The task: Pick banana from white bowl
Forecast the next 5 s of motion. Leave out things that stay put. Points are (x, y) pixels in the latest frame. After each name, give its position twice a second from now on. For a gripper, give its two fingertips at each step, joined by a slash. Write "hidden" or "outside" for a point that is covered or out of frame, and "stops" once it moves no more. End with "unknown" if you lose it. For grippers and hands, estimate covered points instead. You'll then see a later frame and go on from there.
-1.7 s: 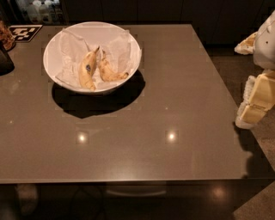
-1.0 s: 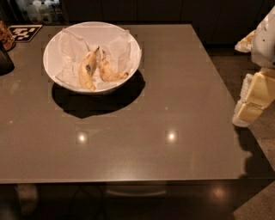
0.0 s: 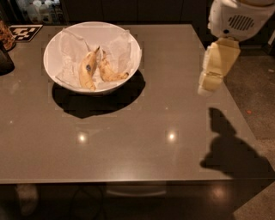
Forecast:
robot gripper: (203, 93)/(210, 27) (184, 91)/(194, 27) (160, 87)/(172, 25) (140, 82)/(152, 23) (130, 78)/(143, 23) (119, 76)/(133, 25) (108, 74)/(124, 26) (98, 72)/(118, 29) (99, 71)/(117, 35) (100, 74)/(116, 44) (100, 78)/(115, 51)

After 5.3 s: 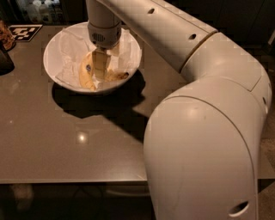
brown-spotted banana: (110, 70) (110, 70) (110, 70) (110, 70) (110, 70) (110, 70) (111, 70) (111, 69) (110, 66) (110, 65) (111, 62)
robot gripper: (100, 81)/(115, 55) (98, 84)/(113, 60) (97, 87)/(113, 65) (99, 86)/(114, 69) (102, 85)/(113, 71) (105, 83)/(112, 70) (107, 82)/(112, 69) (107, 81)/(112, 68) (107, 78)/(113, 66) (108, 76)/(114, 64) (111, 74)/(118, 62)

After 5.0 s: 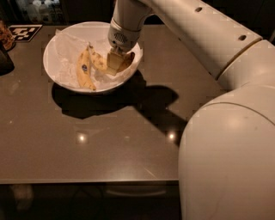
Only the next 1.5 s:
brown-spotted banana: (111, 62) (110, 57) (112, 53) (114, 52)
robot gripper: (111, 74)/(118, 62) (113, 70)/(121, 58) (117, 68)/(125, 54) (120, 67)/(129, 52)

